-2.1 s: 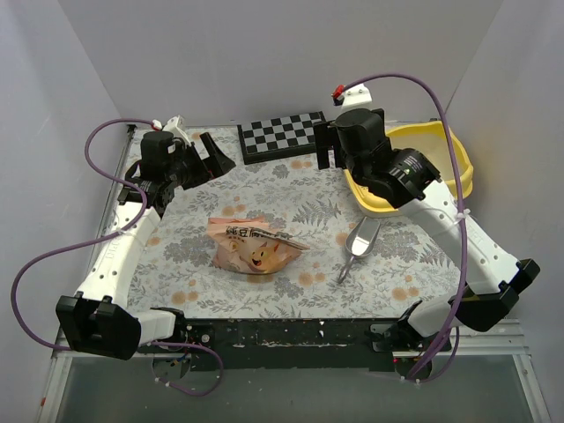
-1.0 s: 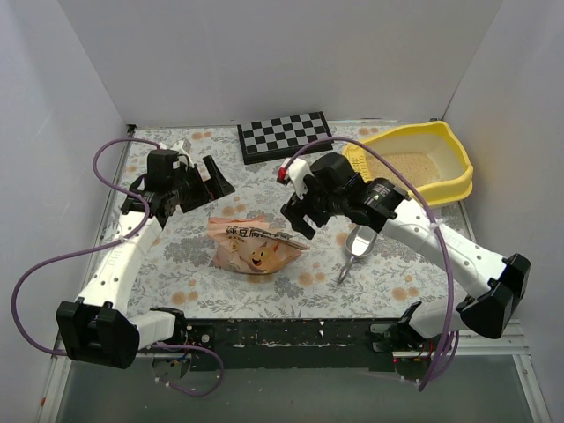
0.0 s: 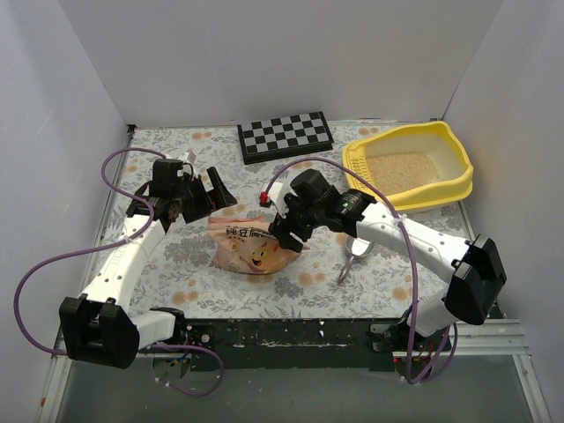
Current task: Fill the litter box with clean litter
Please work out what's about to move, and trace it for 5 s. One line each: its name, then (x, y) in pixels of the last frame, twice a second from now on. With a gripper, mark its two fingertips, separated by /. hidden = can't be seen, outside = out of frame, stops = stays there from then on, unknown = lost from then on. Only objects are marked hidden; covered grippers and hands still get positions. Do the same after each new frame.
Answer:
peach cat litter bag: (256, 246) (255, 247) (255, 244) (256, 243) (256, 243) (256, 243) (256, 243) (256, 236) (258, 234) stops
long gold bag clip: (279, 238) (286, 237) (323, 229) (373, 250) (379, 265) stops
robot's left gripper: (210, 212)/(236, 200) (210, 212)/(236, 201) (211, 212)/(237, 200) (215, 211)/(240, 199) (216, 211)/(240, 199) (193, 218)/(221, 201) (213, 232)/(236, 212) (232, 212)/(242, 204) (244, 204)/(245, 204) (249, 206)/(250, 206) (249, 211)/(250, 212)
robot's right gripper: (280, 246)/(287, 225) (283, 237)/(283, 237) (311, 226)/(311, 226) (379, 251)/(379, 251) (380, 261)/(389, 266) (379, 229)/(396, 237) (366, 220)/(382, 226) (356, 221)/(370, 224) (319, 206)/(331, 200) (290, 222)/(295, 205) (272, 231)/(274, 212)

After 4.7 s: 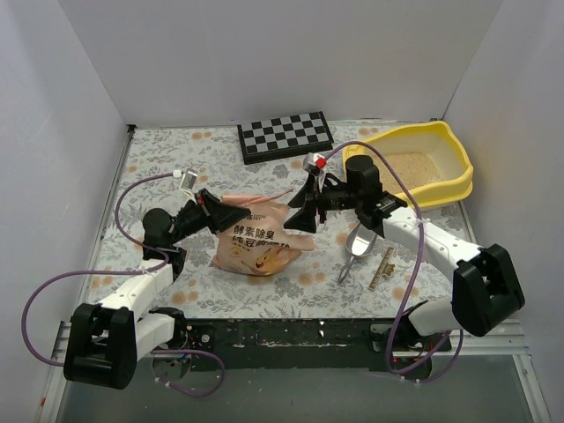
peach cat litter bag: (261, 235) (260, 235) (273, 233) (289, 234) (293, 239) (289, 236) (284, 234) (269, 216) (270, 228) stops
robot's left gripper: (250, 208)/(250, 209) (250, 212)/(250, 212) (244, 173)/(252, 180) (270, 191)/(278, 204) (280, 218)/(286, 233) (282, 229)/(283, 231) (267, 213)/(268, 215) (248, 191)/(249, 194) (251, 231)/(251, 233) (246, 236)/(247, 238) (246, 233)/(247, 236)
robot's right gripper: (283, 225)/(286, 206) (266, 232)/(266, 224) (274, 222)/(274, 222) (294, 226)/(294, 226) (298, 231)/(298, 231) (297, 231)/(297, 230) (300, 216)/(306, 200) (295, 196)/(302, 180) (301, 197)/(307, 183) (292, 213)/(292, 213) (285, 228)/(285, 228)

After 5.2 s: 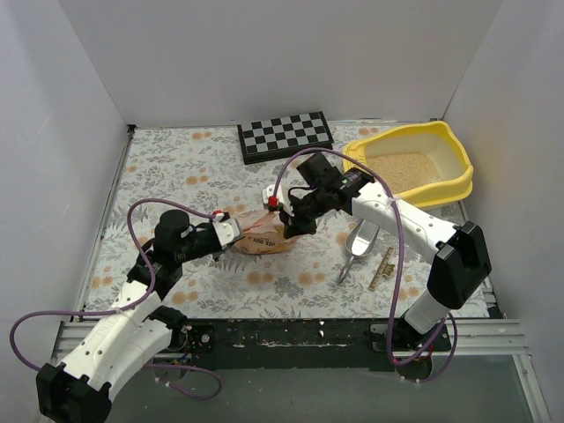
peach cat litter bag: (268, 232) (268, 232) (267, 229) (266, 224) (266, 221) (267, 221) (267, 221) (267, 221) (267, 220) (265, 214) (265, 216)
metal scoop: (360, 247) (360, 247) (360, 247) (360, 247) (360, 247) (360, 247) (359, 247) (358, 247) (348, 252) (346, 244) (341, 224)
robot's left gripper: (246, 232)/(246, 235) (245, 230)/(246, 232) (250, 219)/(251, 222) (252, 210)/(253, 212) (253, 210)/(254, 212) (254, 211)/(255, 213) (255, 211)/(256, 214) (255, 212)/(256, 214) (251, 203)/(254, 208) (258, 166)/(263, 171) (283, 156)/(287, 155)
robot's right gripper: (283, 237)/(283, 237) (274, 240)/(274, 240) (267, 234)/(271, 212) (279, 210)/(288, 186) (313, 196)/(340, 180) (346, 243)/(371, 246) (340, 243)/(361, 247) (346, 243)/(346, 243) (337, 249)/(337, 249) (330, 237)/(330, 237) (327, 238)/(327, 238)

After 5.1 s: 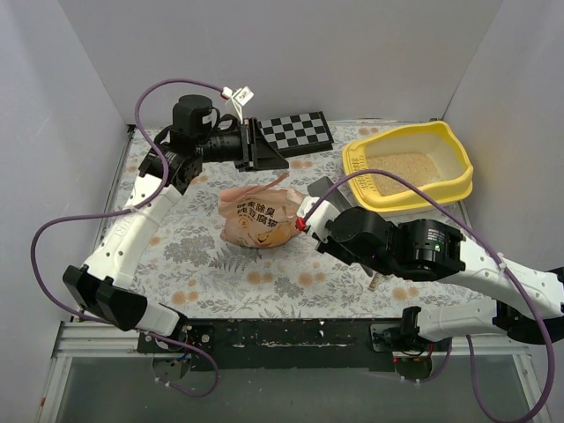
metal scoop: (339, 219) (323, 214) (314, 215) (309, 213) (295, 193) (273, 166) (268, 169) (267, 168) stops
robot's left gripper: (285, 164)/(289, 163) (285, 185)/(288, 183) (284, 191)/(287, 188) (284, 197)/(284, 197) (277, 186)/(278, 186) (229, 152)/(230, 151) (234, 168)/(234, 167) (234, 165)/(234, 164) stops
robot's right gripper: (327, 236)/(327, 236) (313, 236)/(313, 236) (302, 239)/(302, 239) (300, 240)/(300, 240) (302, 224)/(315, 200) (321, 137)/(345, 130) (319, 149)/(330, 153) (310, 157)/(317, 159) (300, 167)/(305, 169) (296, 167)/(299, 168) (293, 167)/(295, 168)

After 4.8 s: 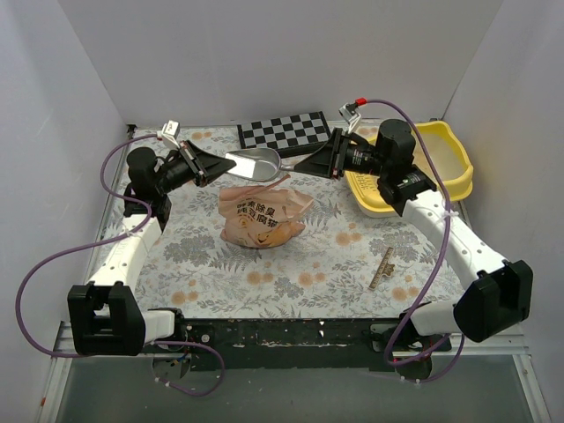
metal scoop: (266, 165) (266, 165) (279, 164) (318, 167) (328, 179) (330, 187) (330, 190) (328, 191) (323, 193) (317, 195) (313, 203)
robot's left gripper: (235, 162)/(235, 161) (235, 162)/(235, 161) (236, 168)/(239, 167) (244, 181)/(253, 188) (247, 183)/(261, 198) (243, 204)/(259, 219) (247, 192)/(264, 208) (249, 173)/(266, 191) (254, 195)/(270, 211) (260, 210)/(261, 212) (257, 217)/(259, 218)
robot's right gripper: (294, 167)/(296, 168) (293, 168)/(295, 168) (310, 163)/(313, 163) (340, 169)/(344, 168) (350, 181)/(355, 180) (349, 188)/(354, 187) (348, 189)/(353, 189) (346, 190)/(351, 189) (344, 190)/(349, 189) (340, 189)/(345, 188) (323, 203)/(328, 200)

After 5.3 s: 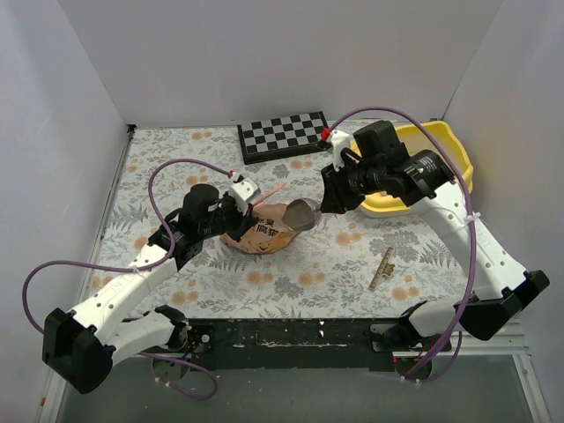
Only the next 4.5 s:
peach cat litter bag: (262, 226) (261, 229) (262, 229) (260, 228) (254, 229) (246, 231) stops
metal scoop: (311, 211) (292, 212) hidden hidden hidden hidden hidden (287, 221) (300, 222) (304, 226)
robot's left gripper: (256, 219)/(257, 220) (254, 226)/(256, 227) (252, 222)/(253, 224) (251, 217)/(253, 219) (235, 212)/(237, 213) (241, 218)/(242, 220) (244, 219)/(246, 220) stops
robot's right gripper: (320, 209)/(325, 205) (298, 208)/(303, 205) (287, 214)/(293, 211) (293, 220)/(298, 219) (266, 225)/(269, 226) (264, 231)/(265, 232) (282, 225)/(283, 227) (307, 219)/(307, 220) (322, 224)/(323, 225) (328, 232)/(329, 233)

